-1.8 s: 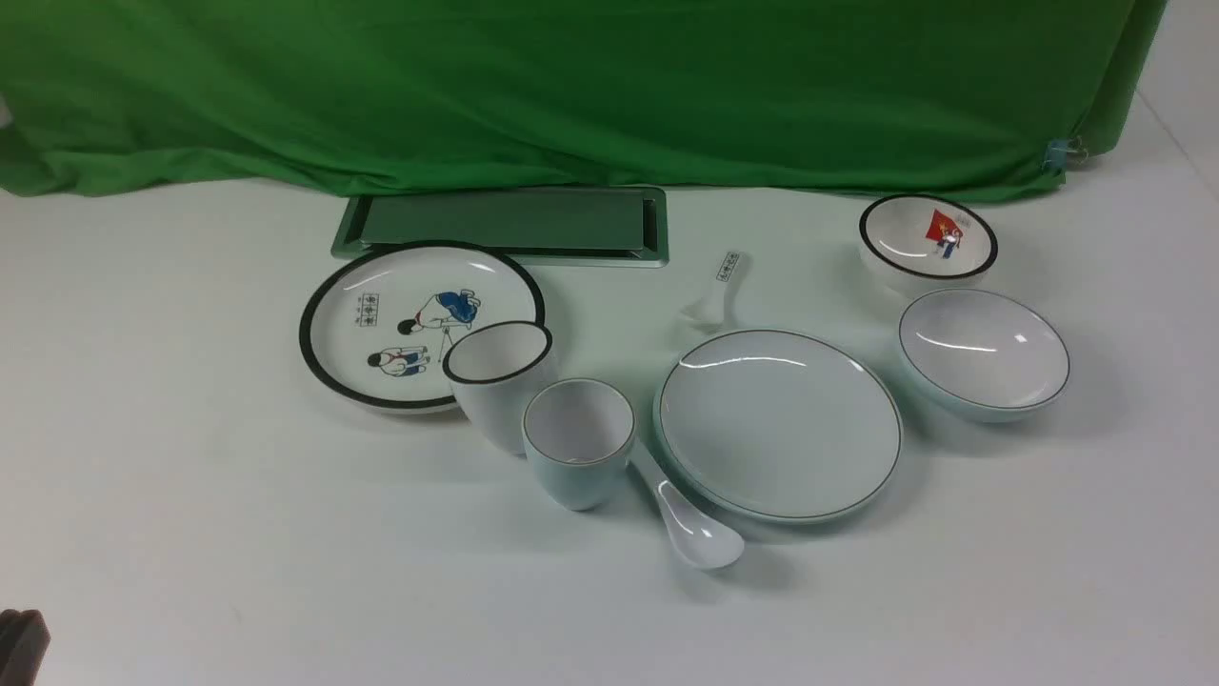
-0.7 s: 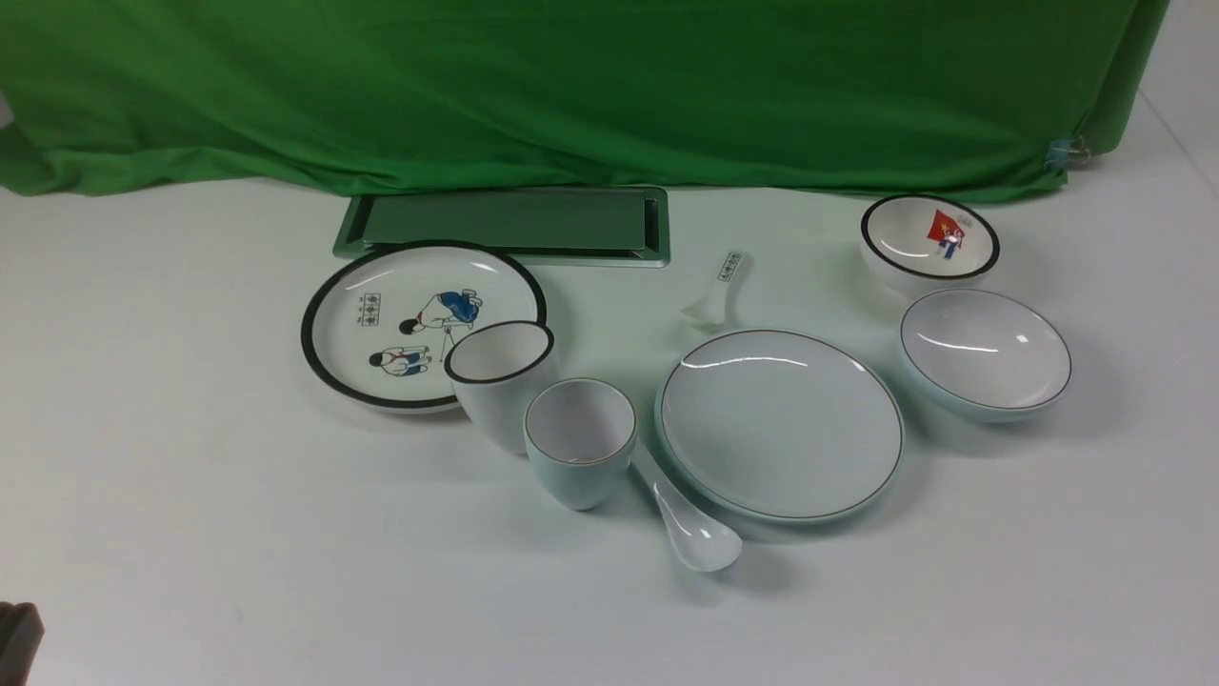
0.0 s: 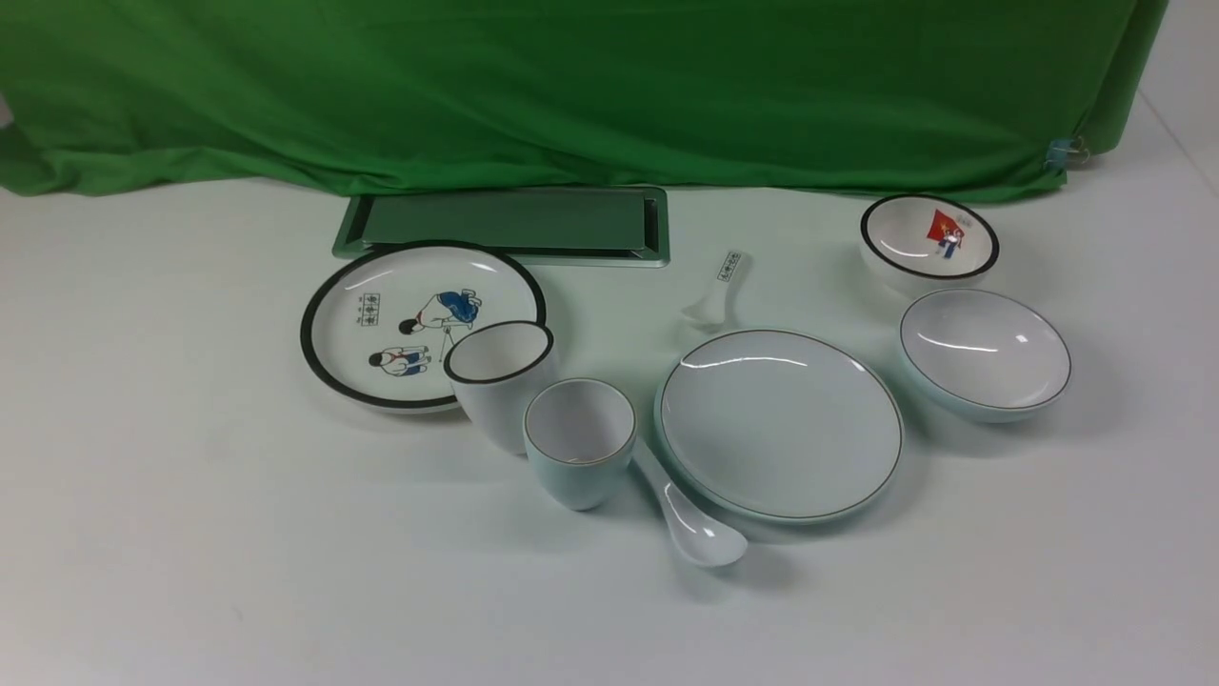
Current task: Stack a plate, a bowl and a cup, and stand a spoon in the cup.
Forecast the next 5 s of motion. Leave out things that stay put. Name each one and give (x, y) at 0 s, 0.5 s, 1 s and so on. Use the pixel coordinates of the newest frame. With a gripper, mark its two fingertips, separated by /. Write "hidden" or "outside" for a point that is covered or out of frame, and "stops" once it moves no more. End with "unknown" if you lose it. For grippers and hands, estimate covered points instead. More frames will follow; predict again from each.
pale blue bowl: (985, 354) (985, 354) (985, 354) (985, 354) (985, 354) (973, 354) (899, 327) (823, 362) (793, 384) stops
pale blue cup: (579, 442) (579, 442) (579, 442) (579, 442) (579, 442) (579, 442) (579, 442) (579, 442) (582, 448) (587, 459) (688, 339)
robot's left gripper: outside outside (71, 127)/(71, 127) (483, 357)/(497, 361) (486, 358)/(547, 377) (474, 392)/(536, 411) (471, 401)/(531, 423) (502, 372)/(563, 390) (510, 412)/(568, 429) (537, 439)/(565, 445) (631, 313)/(634, 314)
robot's right gripper: outside outside outside (1074, 514)/(1077, 512) (1048, 364)/(1102, 357) (1015, 359)/(1051, 356) (1002, 297)/(1010, 295) (855, 340)/(865, 337) (836, 363)/(873, 350) (861, 308)/(904, 293) (983, 193)/(1035, 170)

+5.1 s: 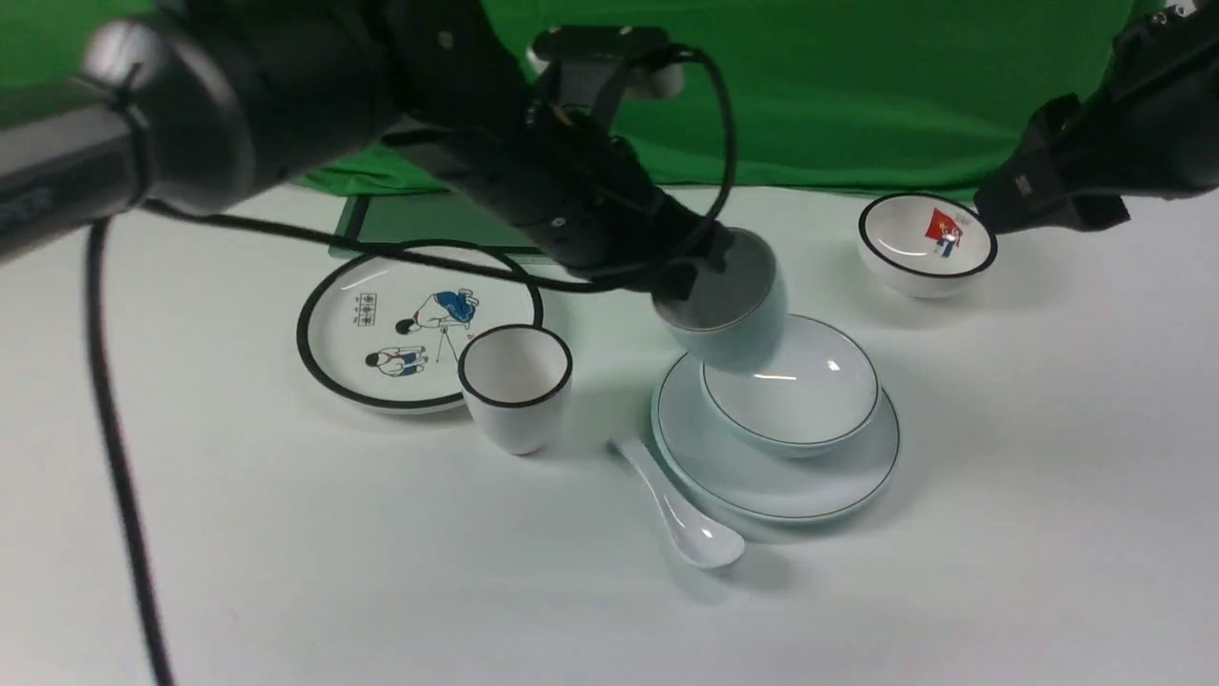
pale blue cup: (722, 299) (783, 358) (791, 361) (794, 362) hidden hidden hidden hidden (794, 362) stops
plain white ceramic spoon: (684, 511) (684, 511) (684, 511) (684, 511) (682, 512) (680, 514) (683, 526) (686, 539) (694, 519) (736, 394) (775, 286)
robot's left gripper: (687, 287)/(690, 288) (755, 330)/(758, 332) (712, 294)/(765, 316) (433, 78)/(474, 94) (117, 484)/(117, 484) (168, 431)/(168, 431) (170, 424)/(170, 424) (178, 422)/(178, 422) (178, 431)/(178, 431) (196, 419)/(196, 419) (199, 419)/(199, 419)
robot's right gripper: (989, 209)/(1043, 186) (972, 303)/(1022, 280) (965, 298)/(1024, 272) (807, 412)/(847, 379) (709, 506)/(709, 505) (684, 538)/(685, 537) (706, 561)/(707, 560) (641, 523)/(667, 480) (636, 524)/(649, 506) (682, 184)/(703, 165) (744, 239)/(767, 229)

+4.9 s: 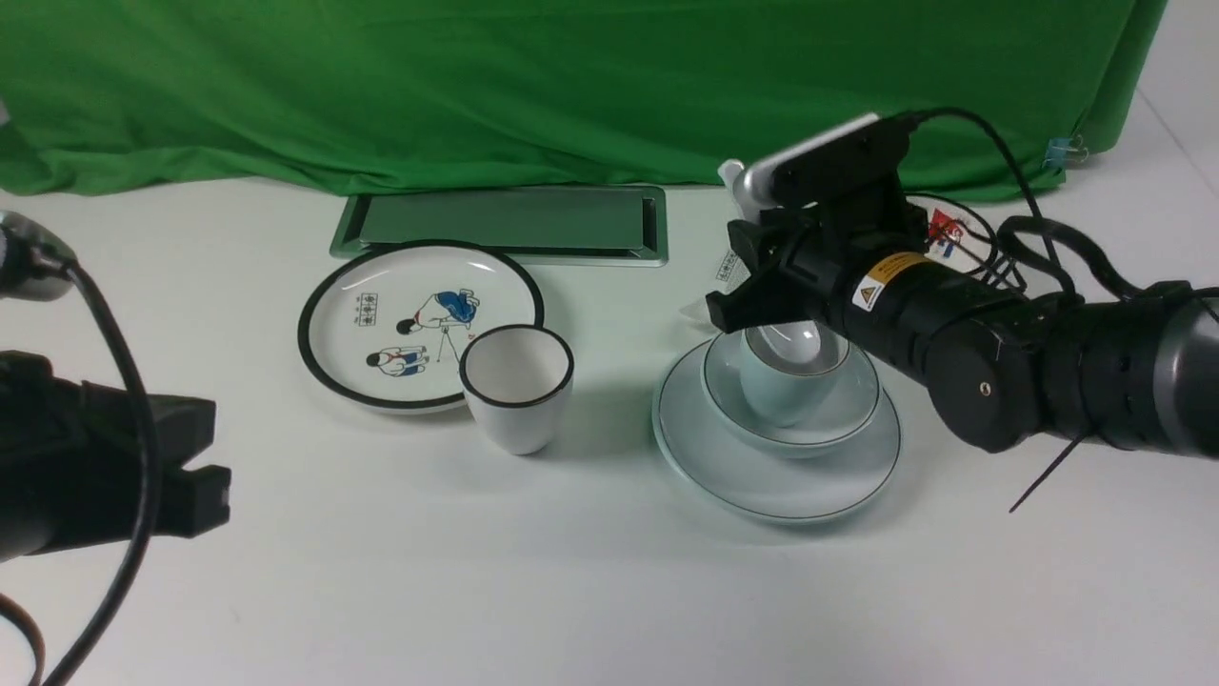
plain white ceramic spoon: (775, 282) (775, 302) stops
robot's left gripper: (199, 419)/(199, 419) (204, 391)/(204, 391) (206, 372)/(206, 372) (206, 372)/(206, 372) (203, 351)/(203, 351) (203, 348)/(203, 348) (204, 348)/(204, 348) outside (59, 633)/(59, 633) stops
robot's right gripper: (737, 230)/(758, 220) (786, 184)/(816, 163) (1160, 331)/(1163, 329) (1114, 548)/(1119, 544) outside outside outside outside outside stops

